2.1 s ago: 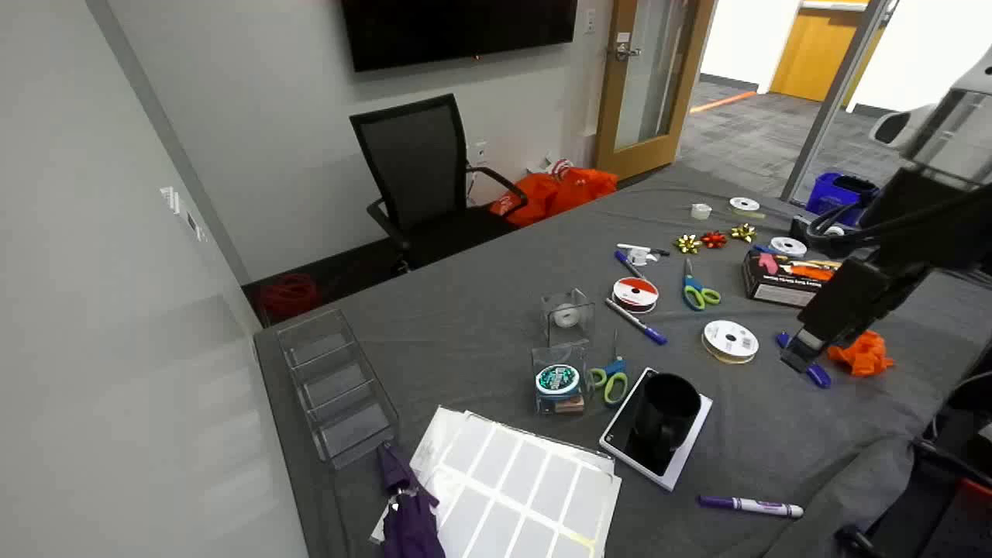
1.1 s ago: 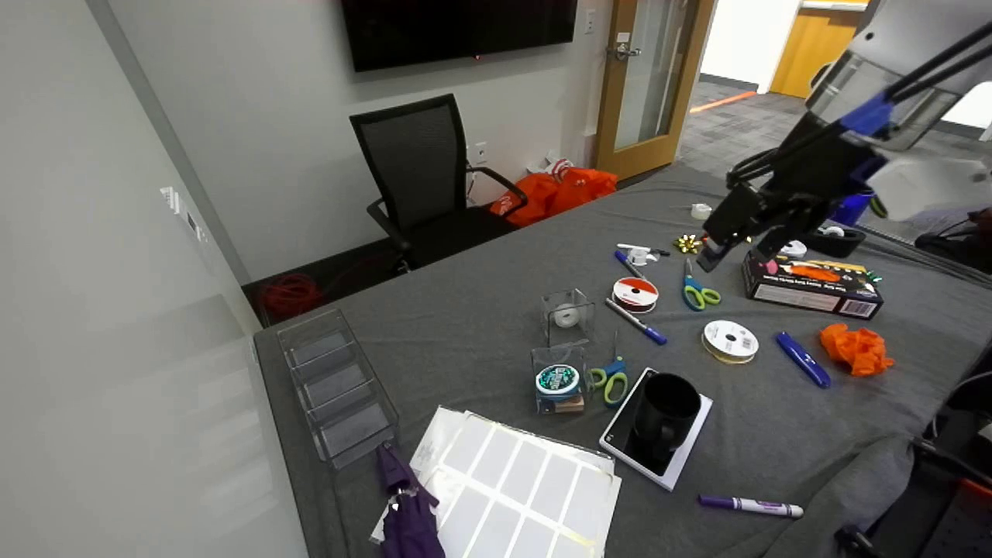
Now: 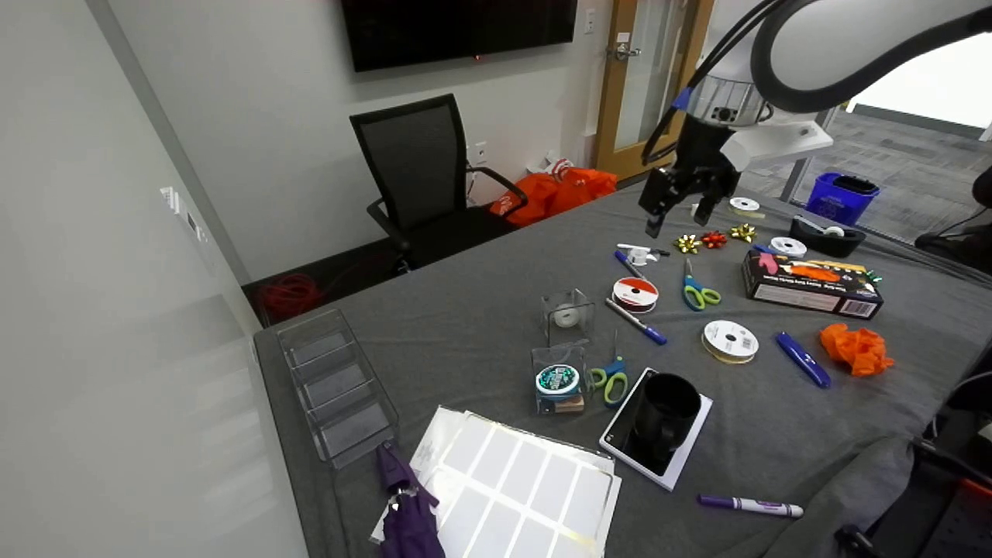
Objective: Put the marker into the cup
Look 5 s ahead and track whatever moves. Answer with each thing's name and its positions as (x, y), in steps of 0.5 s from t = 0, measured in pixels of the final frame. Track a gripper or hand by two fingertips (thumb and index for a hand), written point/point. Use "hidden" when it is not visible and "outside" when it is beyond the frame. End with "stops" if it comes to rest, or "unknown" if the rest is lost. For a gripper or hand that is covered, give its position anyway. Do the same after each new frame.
grey marker with blue cap: (635, 322) (635, 322) (635, 322) (635, 322) (635, 322) (635, 322) (635, 322) (635, 322) (635, 322) (637, 319) (660, 311)
gripper: (696, 220)/(653, 231) (695, 221)/(656, 235) (677, 245)/(646, 262) (666, 271)/(640, 289) (659, 276)/(636, 295) (662, 288)/(643, 309) (665, 299)/(647, 320) (653, 310)/(636, 331) (644, 320)/(636, 330) (641, 322)/(637, 327) (652, 305)/(648, 309)

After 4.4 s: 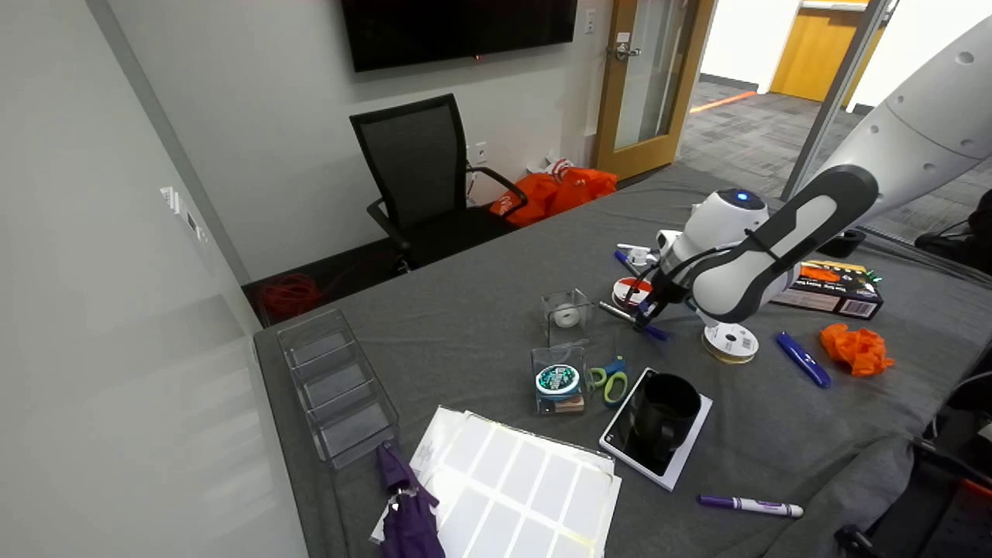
grey marker with blue cap: (632, 321) (656, 313) (679, 304) (700, 303) (710, 331) (719, 329) (722, 343) (725, 363) (727, 383) (725, 389) (723, 394)
human hand: outside outside outside outside outside (983, 141)/(953, 146) (977, 152)/(950, 158) (969, 165)/(946, 172) (962, 178)/(941, 187) (949, 175)/(927, 187) (936, 170)/(912, 184)
gripper: (641, 323)/(637, 327) (647, 311)/(643, 315) (683, 288)/(679, 293) (709, 305)/(706, 311) (720, 334)/(715, 340) (729, 325)/(724, 330) (730, 327)/(726, 333) (737, 360)/(734, 367) (735, 380)/(732, 388) (741, 400)/(738, 408) (722, 399)/(718, 405)

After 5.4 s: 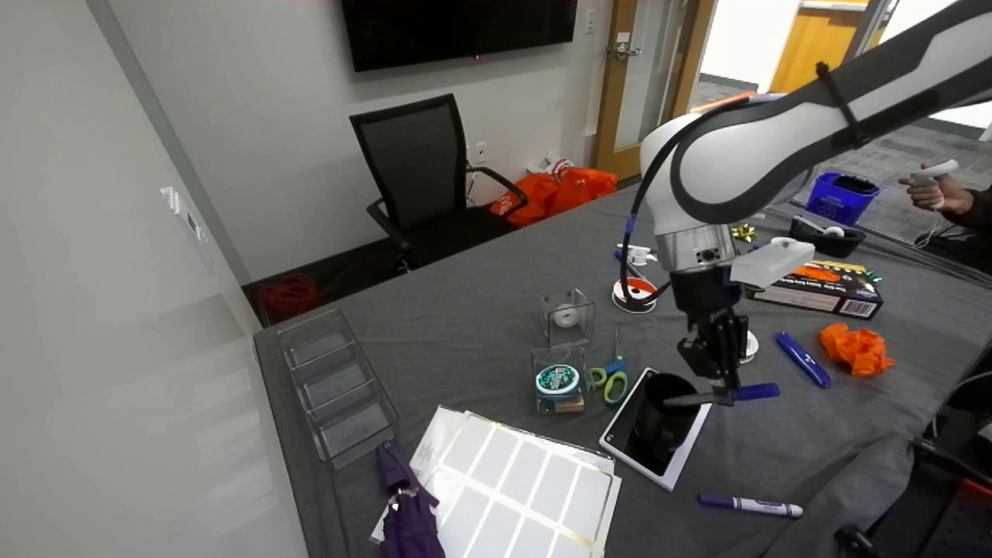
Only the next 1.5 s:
grey marker with blue cap: (721, 397) (716, 399) (690, 409) (690, 408)
human hand: (925, 166)/(899, 181) (927, 163)/(902, 177) (934, 163)/(909, 172) (977, 146)/(949, 150)
gripper: (730, 395)/(724, 400) (725, 397)/(718, 401) (724, 384)/(702, 395) (730, 365)/(692, 387)

